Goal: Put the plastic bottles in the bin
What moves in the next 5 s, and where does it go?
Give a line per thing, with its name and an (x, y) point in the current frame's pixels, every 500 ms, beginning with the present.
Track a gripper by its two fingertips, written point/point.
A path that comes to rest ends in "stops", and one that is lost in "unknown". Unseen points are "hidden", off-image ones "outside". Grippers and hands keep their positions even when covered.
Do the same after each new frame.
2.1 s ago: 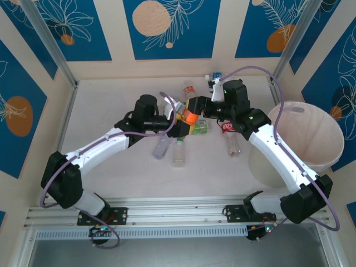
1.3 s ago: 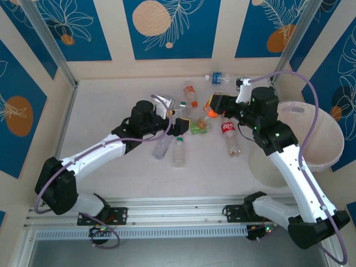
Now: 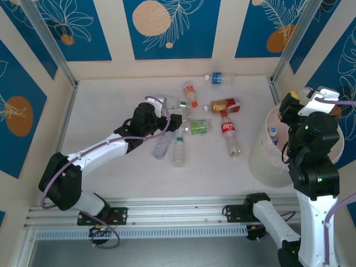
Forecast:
orange-label bottle: (296, 103) hidden (290, 143) (287, 146) (286, 148) hidden hidden (288, 149) stops
robot's left gripper: (162, 112)/(179, 116) (161, 112)/(178, 115) (160, 114)/(176, 114) (157, 114)/(174, 113) (155, 115)/(172, 112) (152, 119)/(169, 116) (147, 124)/(163, 119) (138, 136)/(156, 130) (152, 146)/(167, 148) (152, 149)/(165, 152) (154, 148)/(162, 150)
robot's right gripper: (296, 93)/(313, 99) (315, 105)/(332, 112) (297, 129)/(311, 136) (285, 129)/(304, 139) (284, 120)/(307, 133) (276, 109)/(300, 121) (242, 101)/(262, 103) (209, 103)/(227, 101) (199, 102)/(219, 99) (201, 102)/(221, 100) (201, 102)/(222, 100)

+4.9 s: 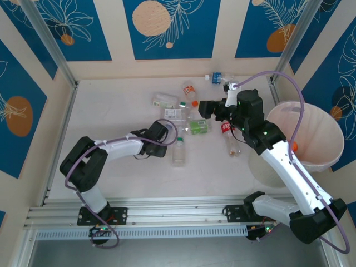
bluish clear bottle: (164, 141) (172, 123) (183, 113) (187, 112) (191, 112) (204, 109) (233, 103) (269, 100) hidden (293, 132) (285, 137)
robot's left gripper: (154, 149)/(162, 151) (165, 135)/(173, 138) (183, 125)/(188, 128) (187, 127)/(192, 130) (188, 126)/(196, 131) (184, 123)/(195, 131) (167, 120)/(183, 123) (166, 123)/(182, 125) stops
robot's right gripper: (202, 102)/(222, 100) (200, 102)/(220, 101) (187, 103)/(202, 107) (185, 105)/(195, 109) (188, 105)/(194, 107) (198, 103)/(205, 103) (229, 95)/(238, 95) (263, 89)/(276, 89) (314, 98)/(327, 104) (301, 114)/(310, 122) (299, 112)/(315, 131)

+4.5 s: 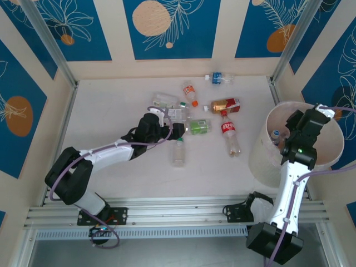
bluish clear bottle: (293, 132) (285, 137) hidden hidden hidden hidden hidden hidden hidden hidden hidden
red-capped cola bottle: (230, 134) (230, 134) (230, 134) (230, 134) (230, 134) (229, 134) (226, 126) (239, 104) (278, 90) (304, 103) (289, 139)
robot's left gripper: (166, 124)/(182, 125) (167, 124)/(184, 125) (167, 126)/(183, 126) (165, 127)/(181, 125) (161, 131)/(177, 128) (160, 133)/(176, 130) (158, 134)/(174, 130) (156, 131)/(172, 127) (150, 131)/(165, 124) (142, 131)/(156, 123) (143, 133)/(157, 125)
robot's right gripper: (301, 114)/(311, 122) (299, 112)/(315, 131) (297, 101)/(315, 120) (238, 89)/(257, 94) (216, 113)/(236, 116) (219, 132)/(235, 133) (219, 129)/(230, 129) (218, 102)/(230, 101) (268, 86)/(282, 88) (299, 97)/(313, 103) (279, 104)/(303, 116)

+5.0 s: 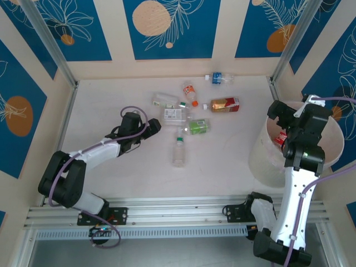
clear bottle with green neck band: (179, 151) (179, 151) (179, 151) (179, 151) (181, 149) (191, 138) (202, 131) (214, 123) (231, 115) hidden hidden
robot's left gripper: (143, 133)/(157, 125) (147, 134)/(161, 126) (167, 144)/(185, 145) (169, 152)/(188, 157) (175, 156)/(185, 160) (188, 140)/(197, 146) (208, 121)/(215, 131) (213, 122)/(219, 132) (207, 115)/(220, 132) (177, 120)/(195, 126) (176, 118)/(193, 123)
robot's right gripper: (279, 104)/(303, 116) (266, 98)/(288, 106) (254, 97)/(275, 103) (247, 98)/(268, 102) (243, 99)/(264, 103) (234, 102)/(252, 106) (220, 104)/(235, 106) (221, 104)/(226, 105) (232, 102)/(239, 102) (279, 96)/(290, 98) (318, 111)/(330, 116)

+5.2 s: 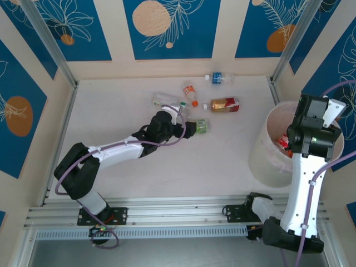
green-label bottle: (195, 127) (195, 127) (195, 127) (195, 127) (196, 127) (198, 125) (202, 119) (205, 113) (209, 107) (213, 104) (215, 105)
robot's left gripper: (177, 119)/(194, 123) (178, 116)/(195, 121) (176, 117)/(194, 121) (177, 110)/(193, 116) (179, 123)/(190, 130) (182, 132)/(189, 138) (185, 134)/(188, 138) (193, 125)/(196, 128) (197, 116)/(200, 119) (201, 119)/(204, 123) (200, 117)/(208, 126)
robot's right gripper: (321, 126)/(333, 131) (315, 135)/(335, 147) (303, 131)/(328, 145) (282, 111)/(307, 125) (255, 99)/(275, 109) (248, 99)/(267, 107) (242, 99)/(260, 106) (236, 98)/(254, 105) (223, 94)/(237, 102) (209, 95)/(222, 104) (216, 96)/(223, 99)

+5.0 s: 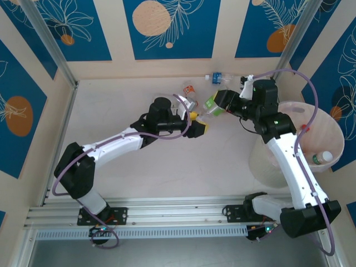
green-label bottle: (215, 105) (236, 106) (262, 109) (284, 111) hidden (293, 152) (293, 152) hidden (293, 152) stops
robot's left gripper: (200, 117)/(208, 126) (189, 115)/(202, 125) (182, 113)/(198, 121) (181, 113)/(196, 120) (179, 114)/(195, 120) (177, 114)/(193, 118) (171, 114)/(187, 115) (161, 118)/(177, 116) (151, 120)/(167, 116) (142, 127)/(158, 121) (137, 129)/(152, 122)
robot's right gripper: (216, 96)/(223, 99) (234, 98)/(244, 100) (259, 101)/(271, 103) (294, 105)/(309, 111) (301, 124)/(321, 133) (291, 122)/(320, 134) (272, 112)/(299, 123) (230, 102)/(252, 104) (197, 100)/(217, 103) (215, 97)/(227, 112) (219, 97)/(225, 113)

